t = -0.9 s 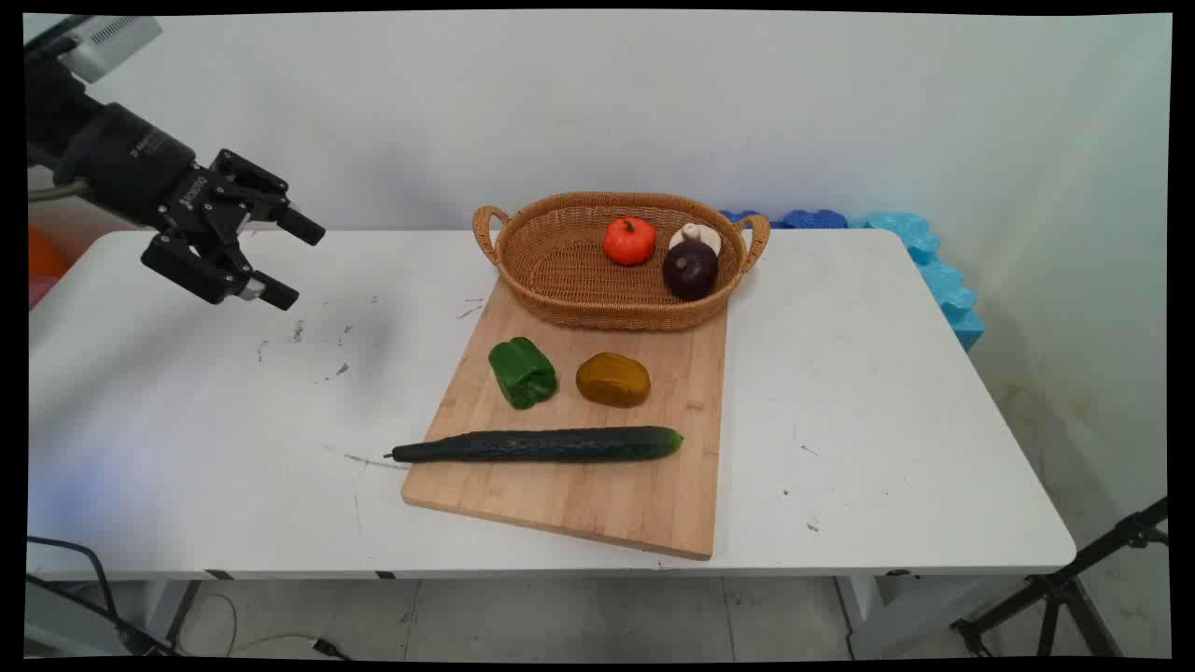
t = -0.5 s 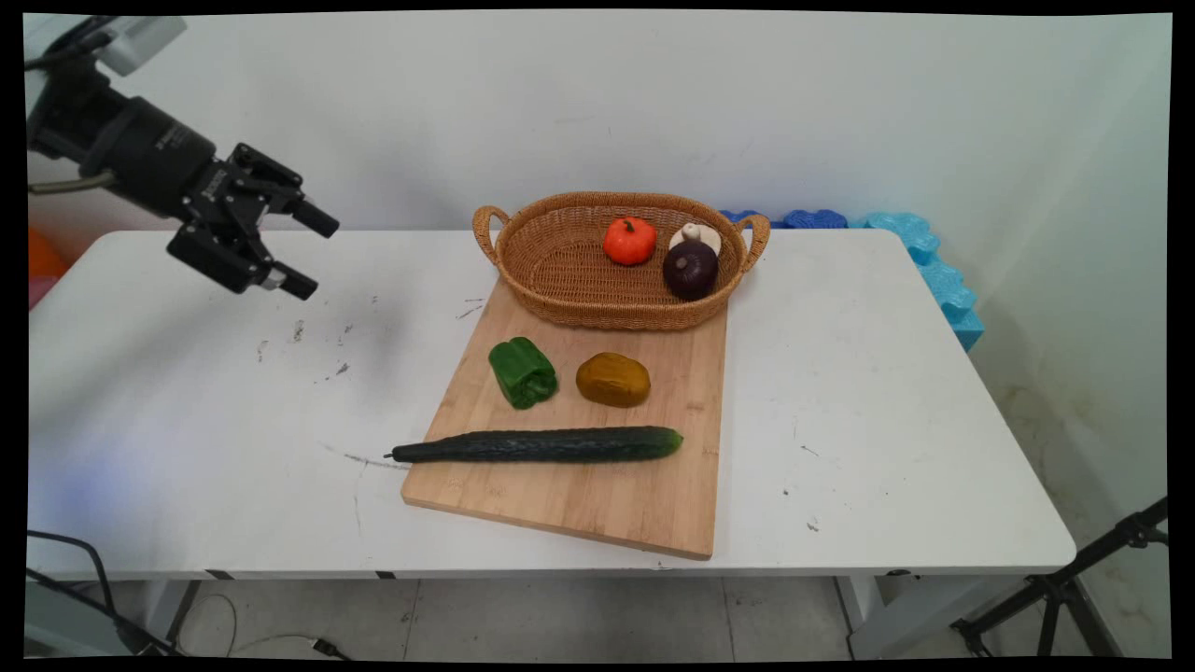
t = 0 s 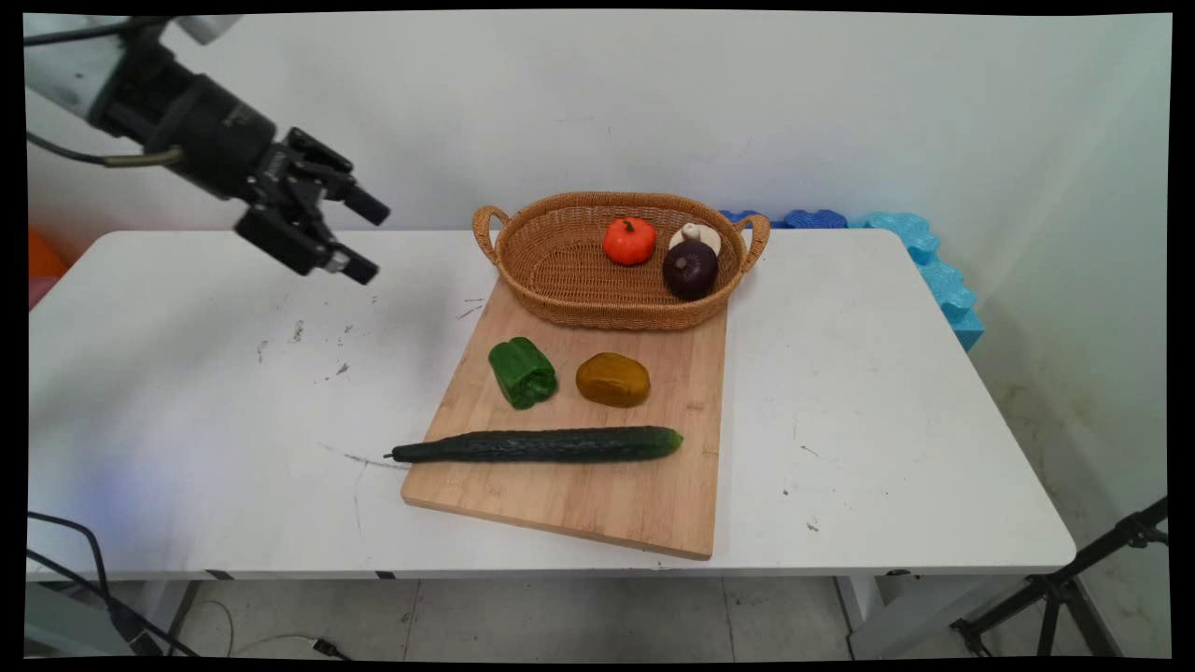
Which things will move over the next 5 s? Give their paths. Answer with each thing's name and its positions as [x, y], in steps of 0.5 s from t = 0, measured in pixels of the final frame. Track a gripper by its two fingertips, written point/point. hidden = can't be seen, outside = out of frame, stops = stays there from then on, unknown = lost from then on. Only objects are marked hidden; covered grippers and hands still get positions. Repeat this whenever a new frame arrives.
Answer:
long green cucumber: [538, 444] [538, 444] [538, 444] [538, 444] [538, 444] [541, 442] [544, 440] [548, 430] [541, 351] [540, 246] [538, 243]
black robot gripper: [385, 217]/[372, 276] [451, 253]/[449, 316] [479, 303]/[477, 364] [505, 354]/[502, 411] [530, 405]/[527, 459] [541, 413]/[538, 458] [552, 421]/[549, 457] [560, 419]/[558, 447] [555, 339]/[552, 365] [560, 231]/[559, 255] [563, 227]/[563, 251]

